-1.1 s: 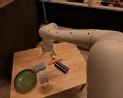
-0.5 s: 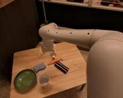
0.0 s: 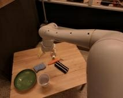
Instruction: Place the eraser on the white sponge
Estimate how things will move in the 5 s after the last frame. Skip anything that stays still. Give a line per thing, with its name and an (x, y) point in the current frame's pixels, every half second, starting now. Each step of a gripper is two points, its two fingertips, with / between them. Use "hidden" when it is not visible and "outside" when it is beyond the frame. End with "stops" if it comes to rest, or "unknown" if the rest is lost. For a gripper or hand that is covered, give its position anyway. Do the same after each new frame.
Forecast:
black and white striped eraser: (61, 67) (61, 67) (61, 67) (61, 67) (61, 67) (61, 67) (61, 67) (61, 68) (60, 69) (58, 67) (55, 65)
robot's right gripper: (40, 57)/(52, 52) (40, 57)/(52, 52) (43, 59)/(56, 53) (48, 62)/(60, 56) (48, 66)/(59, 61) (55, 64)/(65, 59) (54, 69)/(63, 64) (53, 70)/(61, 64) (56, 69)/(60, 67) (57, 66)/(58, 65) (56, 63)/(56, 63)

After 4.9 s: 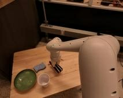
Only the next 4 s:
black and white striped eraser: (56, 66) (48, 63) (41, 62) (40, 64) (39, 66) (40, 66) stops
robot's right gripper: (56, 64)/(56, 63) (48, 60)/(48, 59) (39, 59)/(40, 59) (38, 62)/(39, 62) (39, 62)/(40, 62) (39, 64)/(40, 63) (36, 67)/(43, 62) (34, 67)/(45, 60) (35, 65)/(45, 59)

